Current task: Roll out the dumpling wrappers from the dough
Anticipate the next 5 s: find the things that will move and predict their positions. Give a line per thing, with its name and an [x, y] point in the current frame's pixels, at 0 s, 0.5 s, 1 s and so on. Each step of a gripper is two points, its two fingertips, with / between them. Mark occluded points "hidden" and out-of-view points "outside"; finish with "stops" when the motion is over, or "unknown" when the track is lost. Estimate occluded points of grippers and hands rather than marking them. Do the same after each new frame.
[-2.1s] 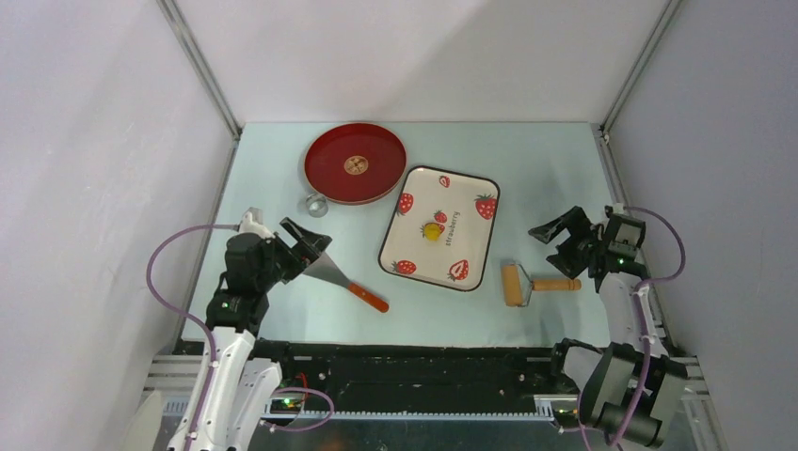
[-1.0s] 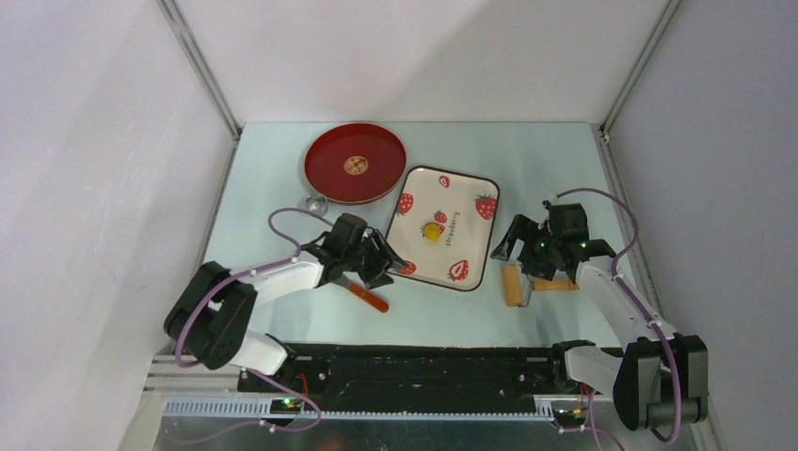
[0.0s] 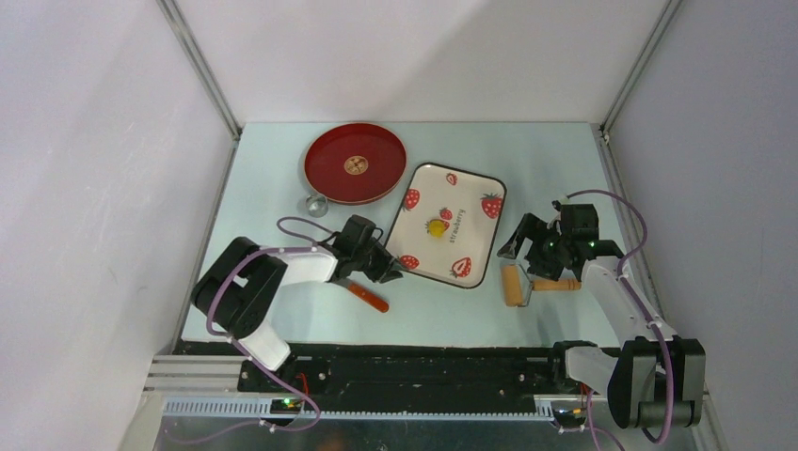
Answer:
strawberry tray: [445, 225] [456, 236] [454, 240] [454, 240] [457, 236] [462, 229] stops
wooden roller: [534, 285] [534, 285] [535, 285] [535, 285] [535, 285] [532, 286] [526, 287] [504, 289] [484, 294] stops
robot's left gripper: [403, 272]/[405, 269] [397, 255]/[397, 255] [378, 249]/[393, 242] [391, 266]/[400, 258] [405, 259]/[406, 258] [400, 239]/[401, 238] [387, 232]/[406, 226] [365, 233]/[387, 227] [366, 254]/[388, 249] [432, 266]/[452, 272] [477, 297]/[492, 304]
robot's right gripper: [500, 253]/[527, 268] [505, 253]/[532, 270] [505, 253]/[532, 270] [506, 252]/[533, 269] [509, 249]/[535, 267] [505, 260]/[534, 276] [488, 279]/[521, 290] [448, 301]/[481, 301] [444, 288]/[477, 292] [481, 290]/[503, 310] [505, 277]/[523, 302]

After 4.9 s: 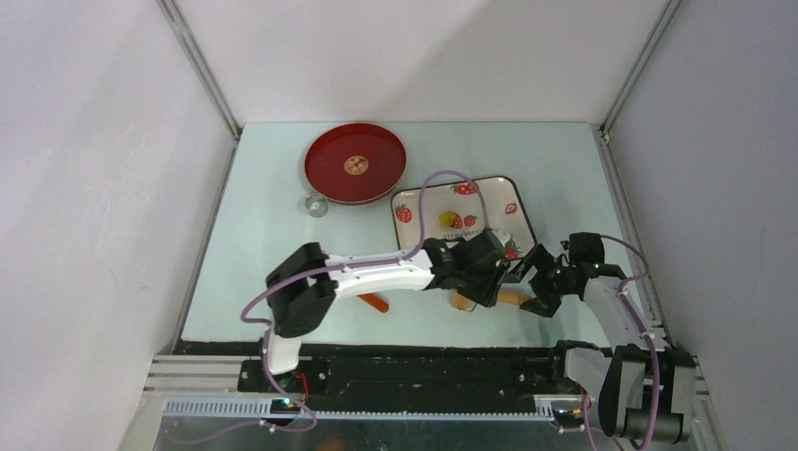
wooden roller: [484, 294] [484, 294] [473, 289] [445, 278] [403, 277] [383, 288] [383, 289] [385, 291] stops
robot's left gripper: [478, 293]/[494, 301] [474, 301]/[482, 304] [476, 304]/[476, 304] [471, 278]/[471, 278] [398, 289]/[398, 289] [379, 299]/[379, 299] [380, 301]/[380, 301] stops
robot's right gripper: [500, 280]/[520, 304] [515, 271]/[531, 298] [519, 263]/[535, 289] [518, 249]/[534, 273] [488, 254]/[504, 270] [419, 279]/[437, 289] [395, 276]/[411, 285] [393, 288]/[406, 295] stops

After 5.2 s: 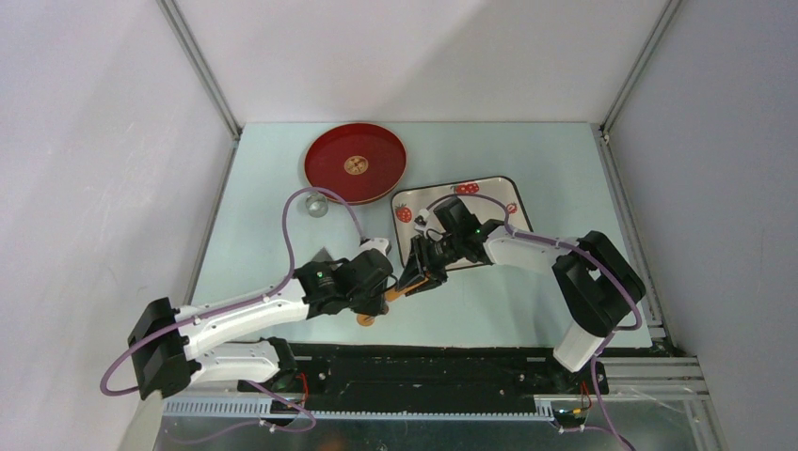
strawberry tray: [463, 225] [463, 225] [463, 225] [463, 225] [463, 225] [463, 225] [463, 225] [465, 223] [461, 242] [458, 259] [458, 262]
yellow dough: hidden hidden hidden hidden [448, 219] [448, 219] [448, 219] [450, 217] [445, 234] [440, 249] [439, 253]
wooden roller: [387, 295] [387, 295] [387, 295] [387, 295] [418, 274] [455, 255] [485, 246] [484, 243] [472, 250] [462, 260] [461, 270]
robot's left gripper: [384, 305]/[384, 305] [385, 305]/[385, 305] [384, 306]/[384, 306] [383, 306]/[384, 306] [373, 280]/[406, 278] [385, 260]/[404, 250] [400, 254]/[410, 248] [405, 250]/[408, 249] [401, 260]/[401, 260] [386, 287]/[393, 284] [385, 256]/[402, 253]
robot's right gripper: [398, 290]/[404, 293] [397, 281]/[410, 287] [393, 290]/[404, 295] [396, 291]/[403, 294] [419, 274]/[426, 277] [504, 244]/[510, 248] [507, 249]/[512, 253] [504, 247]/[509, 250] [494, 250]/[499, 252] [479, 261]/[485, 262] [475, 271]/[482, 271]

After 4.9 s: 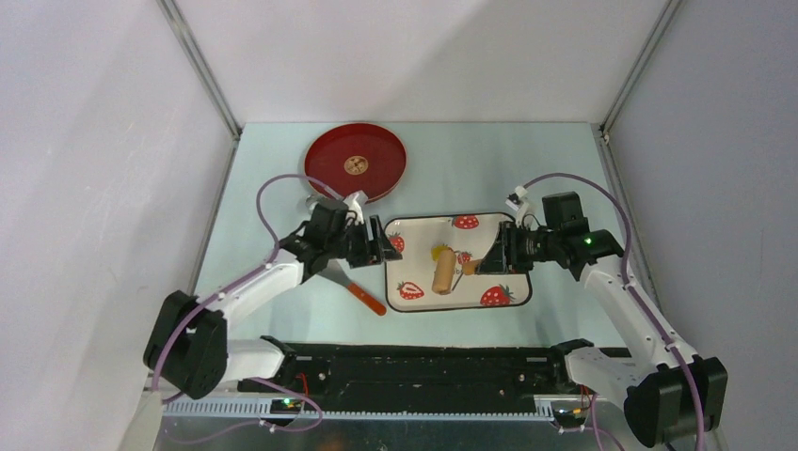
wooden roller: [461, 269] [456, 279] [454, 279] [452, 276] [444, 267] [436, 259] [436, 260] [436, 262] [437, 265] [443, 266] [468, 260]
robot's left gripper: [383, 261]/[401, 257] [427, 260]/[441, 263] [441, 283]/[451, 286] [450, 294]/[450, 294] [435, 281]/[435, 281] [427, 279]/[427, 279] [424, 277]/[424, 277] [421, 278]/[421, 278] [421, 280]/[421, 280] [416, 260]/[448, 266] [376, 273]/[396, 265]
robot's right gripper: [476, 270]/[483, 270] [465, 278]/[473, 279] [464, 277]/[472, 278] [465, 275]/[472, 277] [465, 249]/[488, 260] [456, 242]/[472, 258] [443, 250]/[452, 259] [441, 255]/[448, 261] [437, 260]/[442, 265] [448, 266]/[455, 270] [479, 261]/[486, 264]

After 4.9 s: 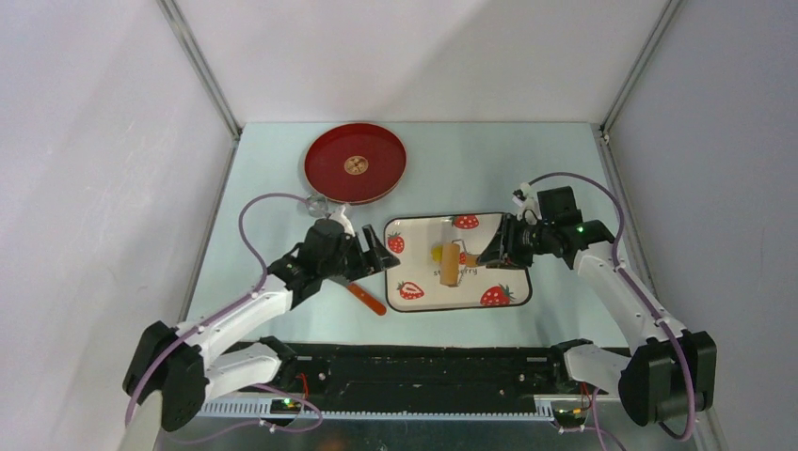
wooden roller: [468, 262] [468, 249] [463, 234] [459, 240] [458, 237] [459, 240] [456, 241] [461, 244] [464, 243] [461, 219] [451, 235]
robot's left gripper: [376, 269]/[398, 261] [384, 284]/[396, 280] [392, 281]/[393, 281] stops
robot's right gripper: [478, 261]/[485, 264] [476, 246]/[484, 248] [469, 228]/[478, 230] [464, 233]/[473, 234] [461, 227]/[471, 227] [460, 232]/[470, 232] [459, 234]/[468, 233] [461, 236]/[471, 235] [465, 236]/[475, 234] [458, 211]/[468, 210] [450, 229]/[460, 228]

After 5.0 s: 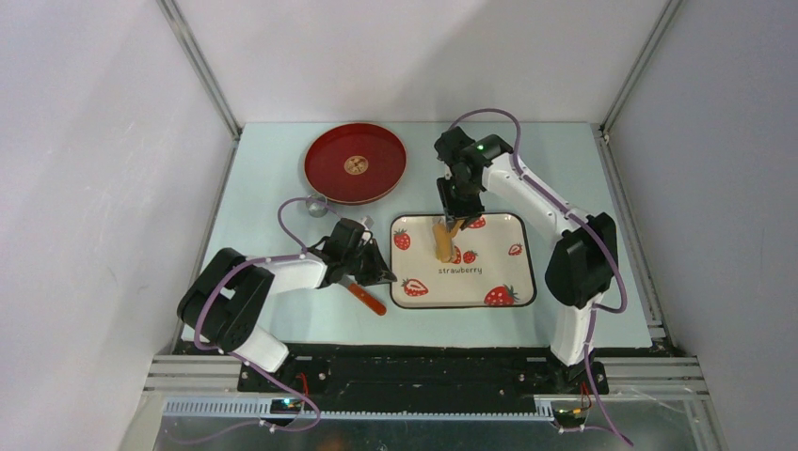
wooden roller: [451, 235] [451, 236] [450, 237] [449, 238] [448, 240] [446, 240] [446, 241] [454, 243] [465, 243] stops
robot's right gripper: [450, 229]/[460, 228] [452, 231]/[462, 230] [450, 233]/[460, 231] [448, 236]/[458, 234] [447, 241]/[457, 239] [447, 244]/[457, 241] [447, 246]/[456, 243] [454, 240]/[463, 240] [468, 238]/[477, 239] stops

